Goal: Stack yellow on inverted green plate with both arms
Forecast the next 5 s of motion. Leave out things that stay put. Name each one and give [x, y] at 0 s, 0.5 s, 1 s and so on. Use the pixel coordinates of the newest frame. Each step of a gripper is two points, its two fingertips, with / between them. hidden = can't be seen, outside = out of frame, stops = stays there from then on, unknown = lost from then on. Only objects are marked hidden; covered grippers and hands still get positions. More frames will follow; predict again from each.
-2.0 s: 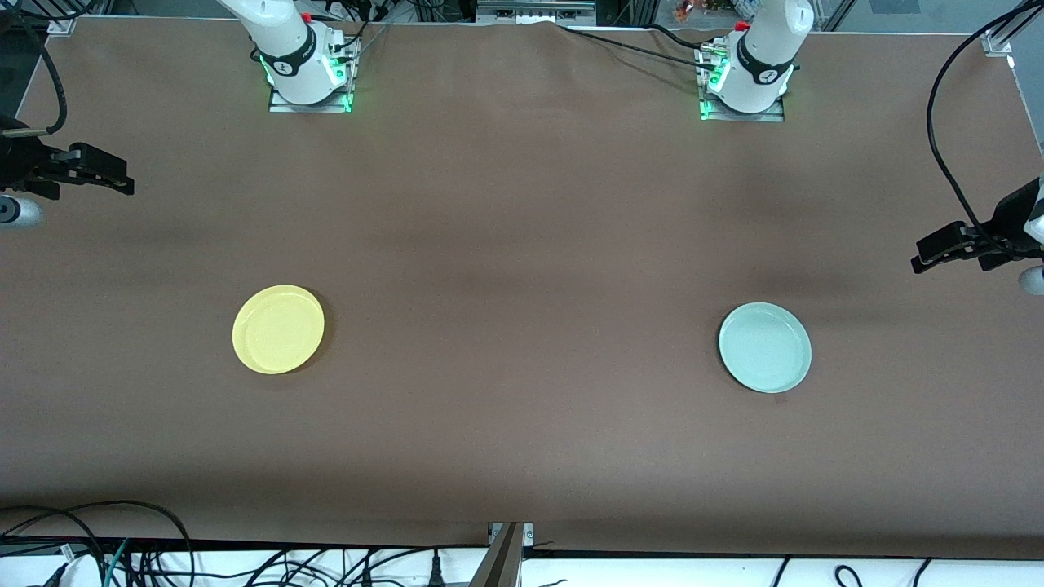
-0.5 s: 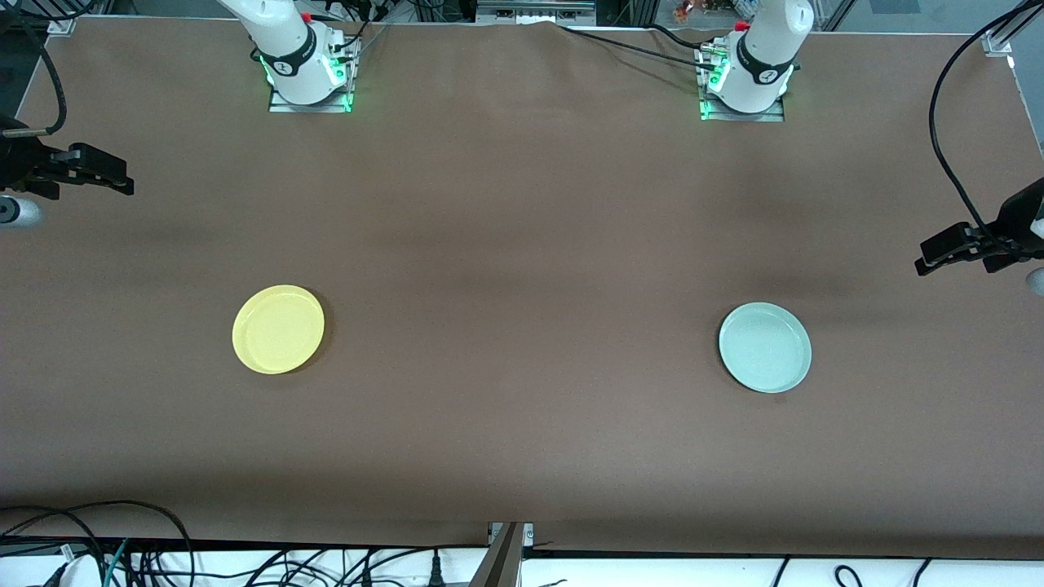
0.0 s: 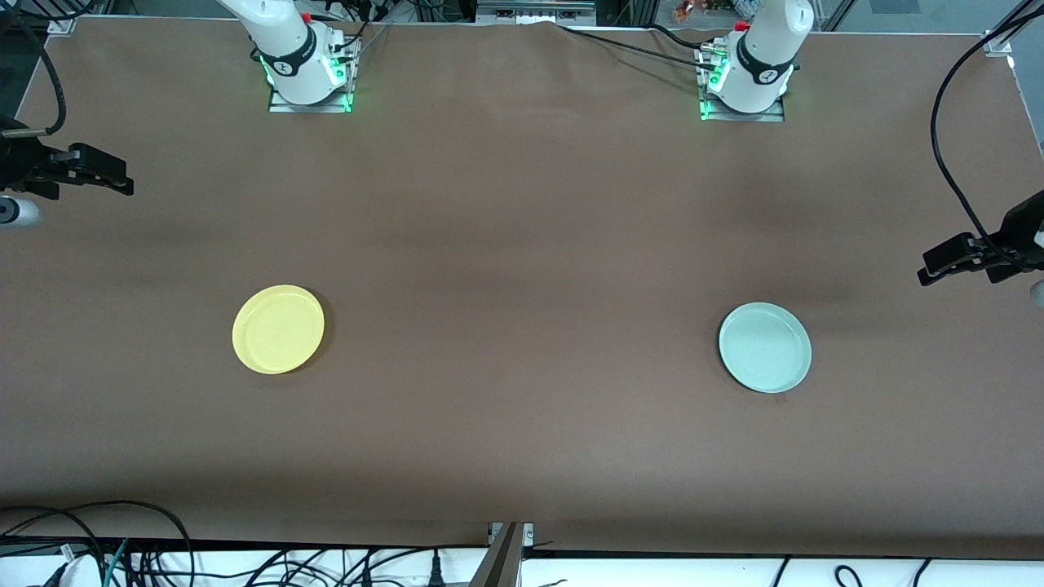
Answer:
robot's left gripper: [922, 279]/[985, 276] [922, 280]/[986, 277] [922, 281]/[985, 277] [923, 279]/[986, 275] [922, 271]/[985, 267] [922, 268]/[984, 264] [923, 268]/[985, 264] [923, 268]/[985, 263] [920, 265]/[981, 260] [850, 282]/[903, 275] [797, 319]/[841, 312]
robot's right gripper: [59, 192]/[127, 188] [58, 192]/[127, 188] [58, 192]/[126, 189] [58, 192]/[126, 189] [61, 195]/[129, 191] [76, 207]/[140, 204] [73, 213]/[136, 212] stops

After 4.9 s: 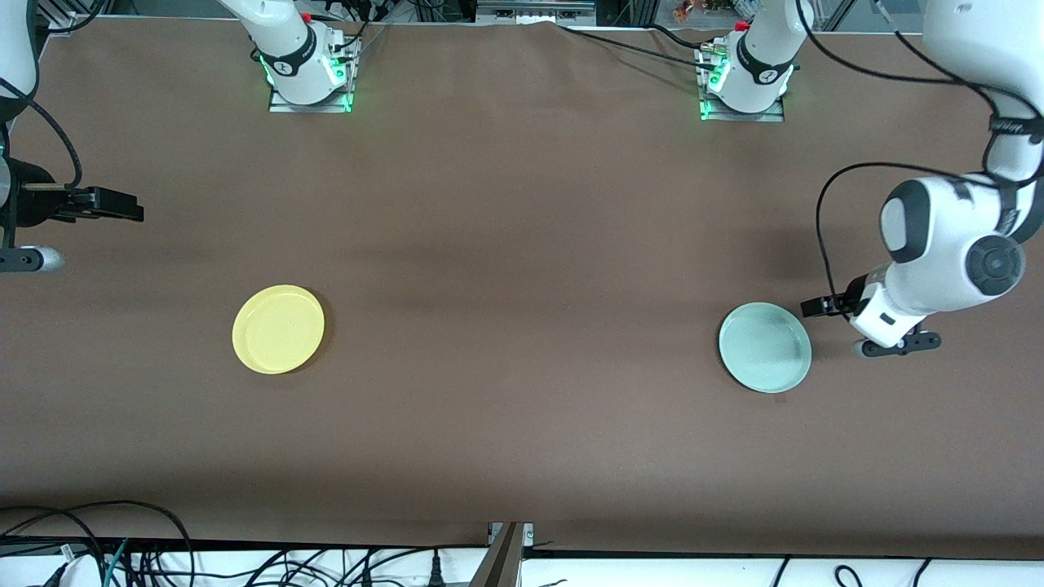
robot's left gripper: [803, 314]/[848, 307] [781, 336]/[822, 329] [788, 345]/[828, 337] [797, 344]/[818, 340] [801, 342]/[813, 340] [801, 342]/[812, 339] [801, 341]/[812, 339] stops
robot's right gripper: [76, 215]/[138, 215] [76, 215]/[138, 215] [76, 215]/[138, 215] [76, 215]/[138, 215] [77, 222]/[139, 222] [115, 273]/[171, 273] [162, 301]/[211, 301] [197, 311]/[239, 315] [209, 320]/[248, 325] [216, 322]/[254, 328] [224, 322]/[260, 328]

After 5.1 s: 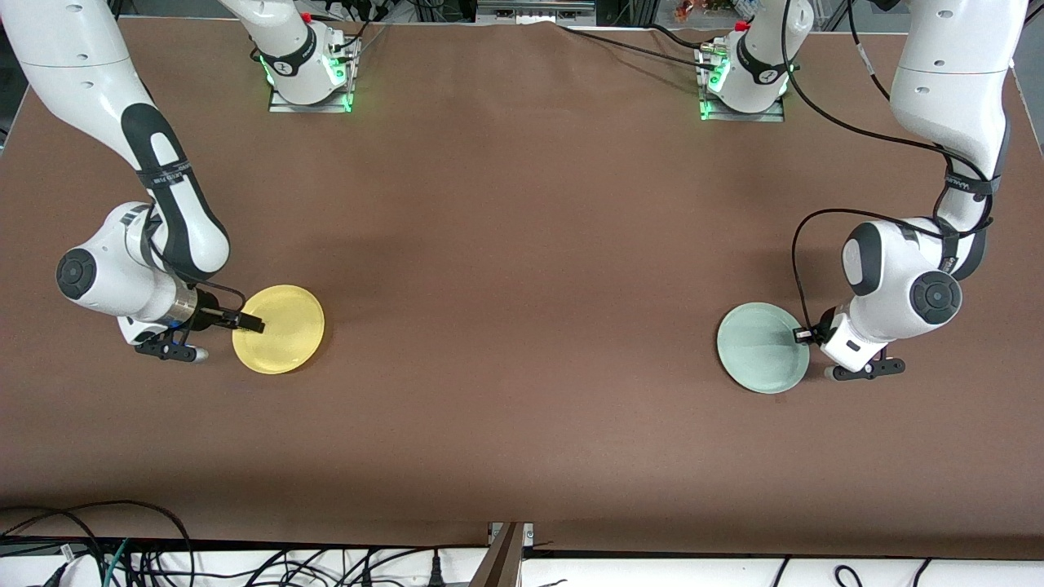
yellow plate: [279, 329] [280, 329] [280, 333] [274, 337] [230, 327] [201, 307] [208, 298] [215, 289] [250, 297] [290, 305] [361, 306]
pale green plate: [763, 347] [766, 347] [752, 353] [729, 358] [654, 348] [605, 338] [588, 324] [570, 310] stops
robot's left gripper: [803, 340]/[804, 340] [808, 341]/[809, 341] [833, 354]/[834, 354] [786, 360]/[788, 361] [679, 347]/[680, 348] [612, 327]/[613, 327] [586, 307]/[586, 307] [556, 277]/[561, 273] [510, 255]/[536, 243] [510, 295]/[548, 289] [555, 339]/[603, 336]
robot's right gripper: [224, 322]/[260, 328] [239, 326]/[253, 327] [245, 322]/[246, 322] [232, 332]/[233, 333] [181, 323]/[183, 323] [145, 304]/[147, 304] [130, 290]/[132, 289] [156, 288]/[157, 288] [202, 302]/[203, 302] [241, 310]/[242, 309] [289, 312]/[290, 312]

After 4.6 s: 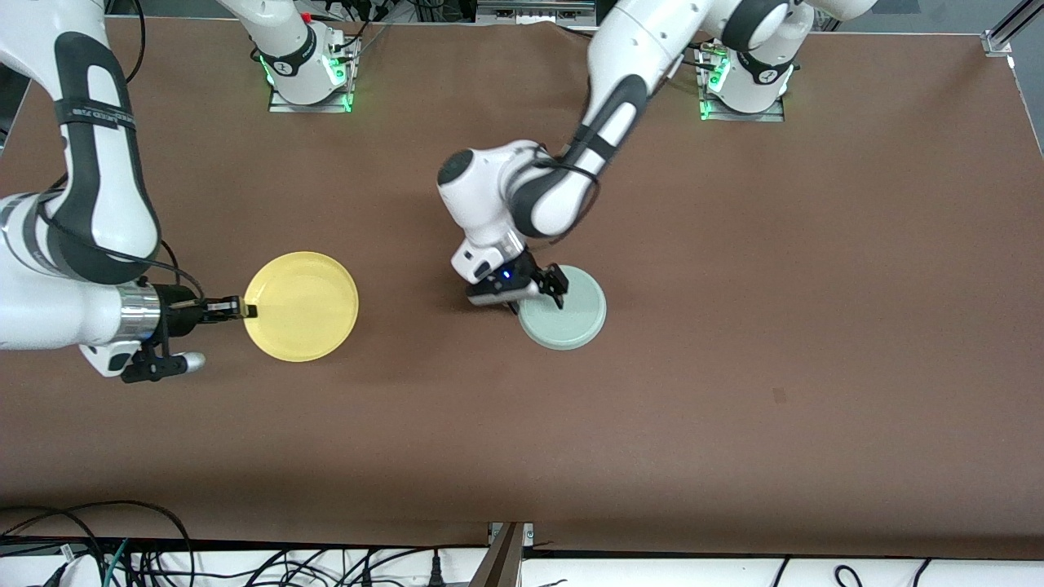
yellow plate: [300, 307] [380, 306] [460, 305] [524, 305] [558, 304] [565, 301] stops
robot's left gripper: [518, 309]/[559, 304] [576, 352]/[625, 348] [691, 327]/[748, 318] [825, 274]/[888, 270] [867, 242]/[930, 240] [878, 242]/[939, 241] [889, 258]/[951, 255] [911, 262]/[973, 258] stops
robot's right gripper: [251, 311]/[253, 311] [305, 313]/[306, 312] [406, 303]/[407, 303] [494, 298]/[495, 298] [514, 297]/[516, 297] [527, 292]/[529, 292] [476, 311]/[511, 314] [342, 327]/[392, 325] [186, 295]/[245, 289] [54, 233]/[124, 230] [35, 195]/[102, 195]

